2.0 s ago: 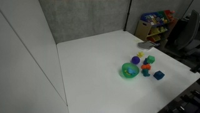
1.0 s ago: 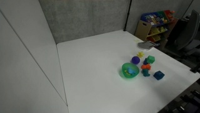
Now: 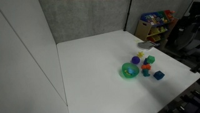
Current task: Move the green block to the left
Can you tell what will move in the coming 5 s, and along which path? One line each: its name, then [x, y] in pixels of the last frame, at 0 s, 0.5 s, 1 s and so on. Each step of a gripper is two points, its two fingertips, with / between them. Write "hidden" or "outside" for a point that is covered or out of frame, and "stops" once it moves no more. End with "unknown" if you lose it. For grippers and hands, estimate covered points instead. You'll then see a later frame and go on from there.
green block: [151, 59] [151, 59] [151, 59] [151, 59] [151, 59] [151, 59] [151, 59] [151, 60] [153, 62] [153, 64] [153, 64]
gripper: [194, 33]/[181, 35] [174, 38]/[163, 39] [159, 43]/[149, 44] [152, 48]/[143, 49] [150, 49]/[141, 50] [148, 53]/[139, 54] [145, 56]/[137, 56] [146, 57]/[138, 57] [153, 59]/[145, 59] [162, 60]/[153, 59] [164, 59]/[156, 59]

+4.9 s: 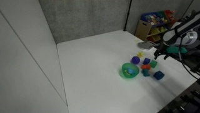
green block: [153, 64] [153, 64] [154, 64] [155, 63] [155, 63] [156, 64] [156, 65] [156, 64] [153, 62] [148, 61] [139, 63]
gripper: [164, 60]/[155, 59] [165, 59]/[156, 59] [163, 61]/[154, 61] [161, 59]/[153, 59] [161, 60]/[152, 59] [162, 65]/[153, 64] [162, 68]/[153, 67] [159, 66]/[154, 66] [157, 64]/[152, 64] [150, 63]/[145, 63] [141, 64]/[136, 65]

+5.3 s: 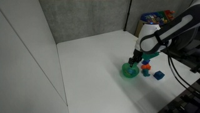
green block: [134, 65] [132, 65] [130, 67] [122, 72] [120, 76] [122, 83] stops
gripper: [135, 65]/[131, 67] [133, 66]/[129, 68] [131, 67]/[127, 70] [126, 72]/[123, 75] [124, 74]/[121, 79] [124, 71]/[120, 79] [124, 66]/[119, 71] [130, 59]/[124, 63] [142, 53]/[136, 57] [159, 49]/[151, 53] [184, 38]/[172, 42]

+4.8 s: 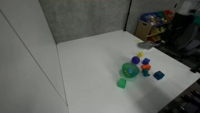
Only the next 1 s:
gripper: [173, 43]/[163, 46] [195, 32]/[182, 36] [193, 32]/[183, 34]

